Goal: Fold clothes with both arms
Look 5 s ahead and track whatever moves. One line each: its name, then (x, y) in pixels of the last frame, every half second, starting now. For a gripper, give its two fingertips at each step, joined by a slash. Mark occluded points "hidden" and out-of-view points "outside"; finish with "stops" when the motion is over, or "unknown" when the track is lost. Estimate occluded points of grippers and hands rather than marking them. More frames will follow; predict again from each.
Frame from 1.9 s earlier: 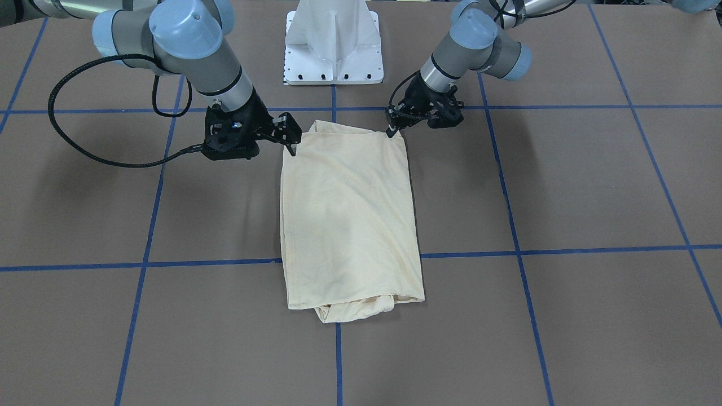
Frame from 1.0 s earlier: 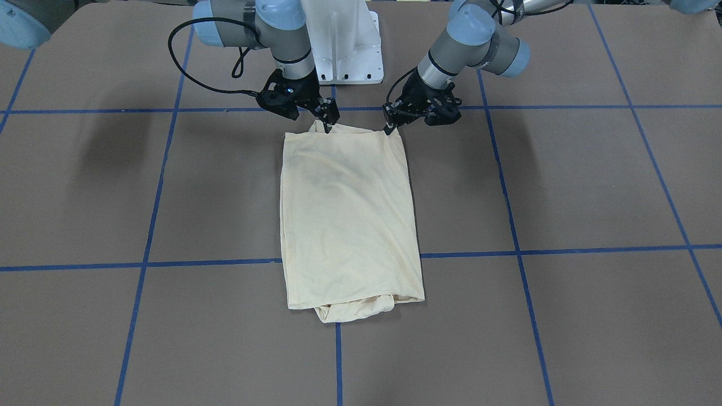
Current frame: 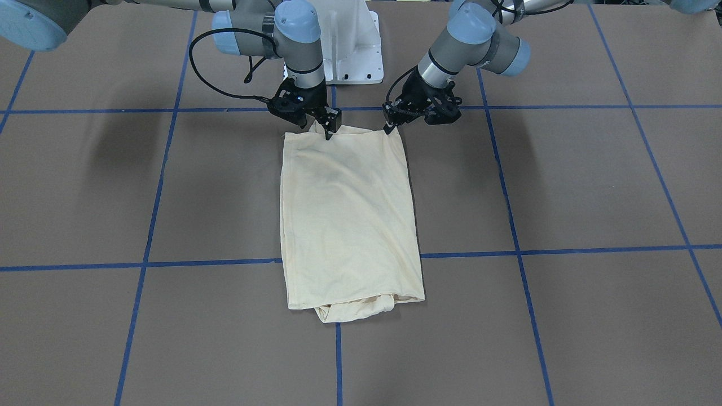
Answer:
cream shirt: (350, 220) (350, 219) (350, 218) (350, 218) (346, 194) (343, 178) (344, 180) (348, 196) (352, 212) (353, 217) (352, 218)
robot's left gripper: (387, 133)/(386, 133) (387, 133)/(386, 133) (387, 133)/(386, 133) (385, 129)/(384, 129) (375, 104)/(374, 104) (366, 80)/(365, 80) (376, 95)/(375, 95) (389, 132)/(388, 132) (408, 188)/(407, 189) (414, 213)/(413, 214) (413, 227)/(412, 227)
robot's right gripper: (330, 138)/(303, 126) (326, 139)/(307, 130) (316, 137)/(316, 137) (316, 131)/(315, 130) (310, 109)/(308, 108) (310, 98)/(309, 98) (295, 134)/(294, 134) (302, 174)/(301, 174) (319, 210)/(318, 210) (328, 244)/(327, 243) (326, 258)/(325, 257)

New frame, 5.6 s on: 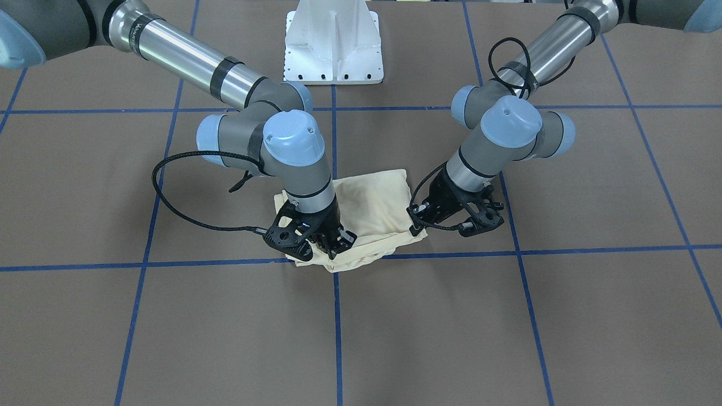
robot's left gripper: (414, 233)/(413, 233) (417, 233)/(409, 234) (444, 233)/(413, 241) (474, 230)/(442, 236) (490, 230)/(459, 236) (502, 226)/(471, 230) (513, 226)/(482, 230) (520, 229)/(489, 233) (560, 236)/(527, 238) (609, 253)/(573, 258) (640, 258)/(601, 263)
robot's right gripper: (332, 256)/(331, 255) (331, 258)/(327, 257) (338, 270)/(305, 259) (356, 248)/(316, 243) (369, 226)/(328, 228) (368, 231)/(329, 239) (374, 255)/(333, 263) (367, 283)/(323, 290) (331, 291)/(283, 297) (240, 287)/(187, 286) (127, 287)/(73, 282)

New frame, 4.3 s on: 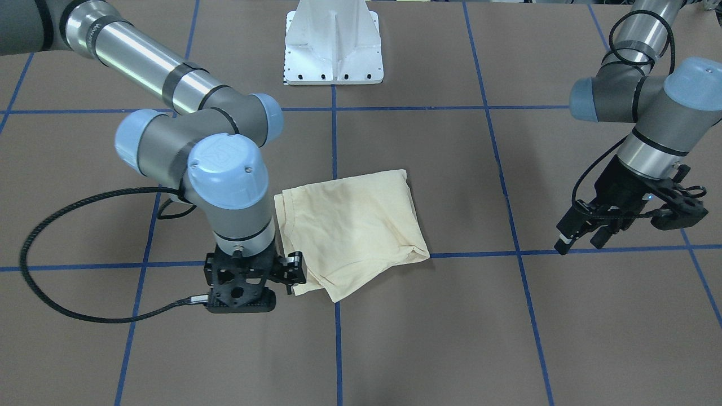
robot's left gripper: (591, 246)/(557, 251) (622, 256)/(585, 260) (673, 257)/(629, 260) outside outside outside outside outside outside outside outside
robot's right gripper: (291, 290)/(240, 291) (180, 285)/(127, 280) (58, 286)/outside outside outside outside outside outside outside outside outside

